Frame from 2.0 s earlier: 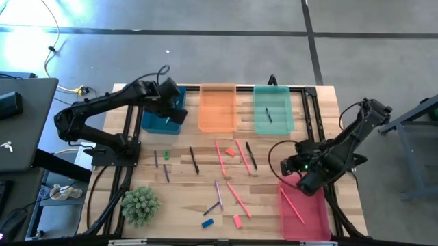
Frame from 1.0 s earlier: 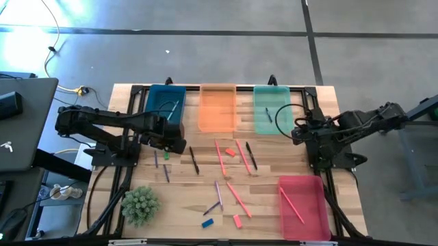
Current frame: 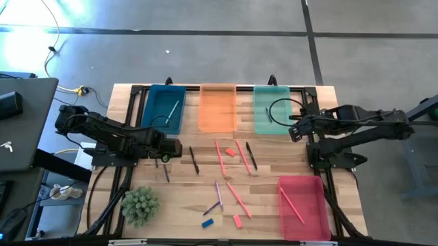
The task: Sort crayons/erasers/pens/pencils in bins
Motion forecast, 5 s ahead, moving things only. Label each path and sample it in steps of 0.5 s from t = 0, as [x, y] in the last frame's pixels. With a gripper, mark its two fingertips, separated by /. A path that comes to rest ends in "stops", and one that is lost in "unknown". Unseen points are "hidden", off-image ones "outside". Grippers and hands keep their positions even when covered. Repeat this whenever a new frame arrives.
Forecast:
robot's left gripper: [163, 156]/[170, 156] [162, 155]/[170, 155] [163, 155]/[169, 156] [165, 155]/[168, 156] [171, 156]/[174, 157] [195, 138]/[197, 139] [213, 108]/[215, 109] [213, 103]/[215, 104] [217, 110]/[220, 111] [217, 117]/[219, 119] [217, 117]/[220, 120]
robot's right gripper: [294, 125]/[298, 123] [294, 125]/[298, 123] [293, 124]/[297, 122] [292, 123]/[296, 121] [292, 122]/[296, 120] [291, 122]/[295, 120] [288, 122]/[291, 120] [283, 124]/[287, 122] [282, 125]/[286, 123] [282, 125]/[286, 123] [279, 126]/[282, 125]

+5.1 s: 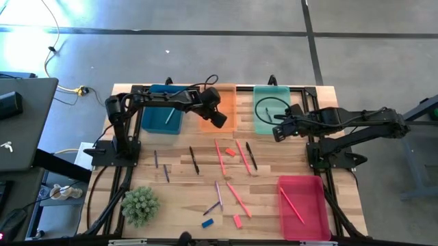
black pen: [251, 156] [251, 156] [251, 156] [251, 156] [251, 156] [251, 156] [251, 156] hidden hidden hidden [234, 142]
robot's left gripper: [216, 117]/[220, 120] [215, 106]/[219, 109] [198, 104]/[202, 108] [190, 128]/[194, 133] [185, 127]/[188, 132] [178, 115]/[181, 120] [175, 110]/[179, 115] [175, 110]/[179, 115] [175, 110]/[179, 115] [175, 116]/[178, 121] [177, 117]/[180, 123]
robot's right gripper: [278, 126]/[281, 125] [265, 124]/[269, 123] [257, 120]/[260, 118] [253, 126]/[256, 124] [252, 146]/[255, 144] [252, 158]/[256, 156] [253, 163]/[257, 161] [255, 165]/[259, 163] [256, 164]/[256, 164] [256, 165]/[256, 165] [247, 161]/[247, 161]

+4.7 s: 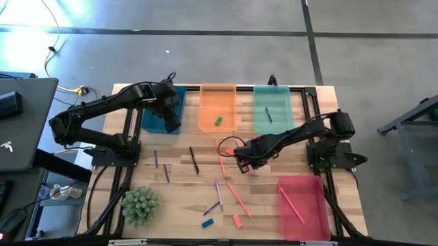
black pen: hidden [234, 142] [224, 132] [215, 123] [212, 116] [211, 113] [210, 111] [210, 111] [205, 111] [189, 112] [173, 112]
robot's left gripper: [175, 117]/[178, 122] [182, 118]/[185, 124] [197, 117]/[196, 123] [206, 120]/[204, 127] [211, 113]/[209, 120] [212, 109]/[211, 116] [215, 110]/[215, 113] [215, 111]/[215, 112] [208, 111]/[208, 111] [181, 102]/[181, 103] [168, 107]/[169, 108]
robot's right gripper: [255, 165]/[255, 165] [238, 153]/[238, 153] [226, 140]/[226, 140] [216, 135]/[216, 135] [212, 126]/[212, 126] [210, 125]/[210, 125] [210, 123]/[210, 123] [210, 123]/[210, 123] [212, 125]/[215, 121] [215, 128]/[219, 124] [217, 127]/[221, 123]

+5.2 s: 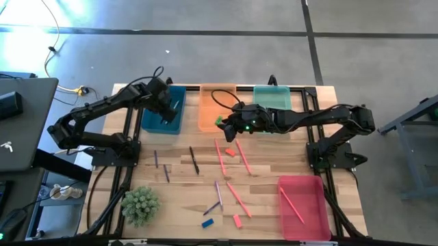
black pen: [166, 112] [166, 115] [172, 121] stops
pink pencil: [243, 157] [243, 157] [243, 157] [243, 157] [243, 157] [245, 157] [247, 157] [249, 156] [249, 156] [249, 159] [257, 152]
robot's left gripper: [168, 111]/[169, 111] [167, 115]/[168, 115] [166, 114]/[169, 116] [169, 102]/[172, 105] [167, 96]/[170, 99] stops
robot's right gripper: [217, 126]/[221, 122] [222, 131]/[226, 127] [230, 141]/[235, 138] [237, 144]/[243, 142] [238, 155]/[244, 153] [239, 158]/[245, 156] [244, 158]/[249, 156] [251, 158]/[253, 157] [252, 158]/[252, 158] [249, 162]/[249, 162] [252, 156]/[252, 156]

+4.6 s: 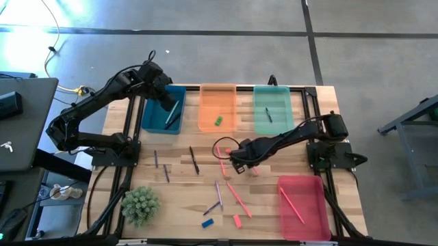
pink pencil: [248, 160] [259, 150] [270, 146] [282, 162] [293, 177] [298, 192] [298, 199] [297, 200] [296, 201] [300, 199] [307, 201]
robot's left gripper: [169, 94]/[172, 97] [169, 94]/[172, 97] [169, 95]/[173, 98] [178, 105]/[181, 108] [190, 113]/[193, 116] [193, 126]/[196, 128] [196, 138]/[199, 140] [197, 153]/[201, 155] [194, 159]/[198, 162] [189, 164]/[194, 165] [193, 160]/[198, 160]
robot's right gripper: [250, 162]/[250, 162] [255, 152]/[255, 152] [273, 148]/[273, 148] [287, 166]/[287, 166] [297, 182]/[297, 182] [302, 197]/[302, 197] [302, 204]/[302, 204] [302, 207]/[303, 206] [302, 207]/[303, 206] [300, 206]/[304, 203] [296, 190]/[300, 187]

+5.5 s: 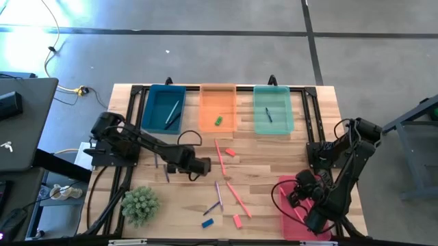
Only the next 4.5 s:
black pen: [194, 160] [194, 160] hidden hidden hidden hidden [170, 112] [170, 111] [170, 112] [169, 114]
robot's left gripper: [192, 168]/[197, 168] [194, 167]/[199, 167] [189, 167]/[193, 168] [187, 166]/[188, 167] [187, 170]/[189, 171] [187, 148]/[189, 148] [176, 114]/[177, 114] [169, 107]/[171, 108] [170, 114]/[171, 115] [170, 117]/[171, 117]
robot's right gripper: [296, 182]/[300, 179] [296, 181]/[300, 179] [296, 181]/[300, 179] [296, 181]/[300, 179] [294, 180]/[299, 178] [292, 177]/[296, 174] [288, 172]/[292, 170] [281, 163]/[286, 161] [270, 160]/[275, 158] [269, 163]/[273, 161]

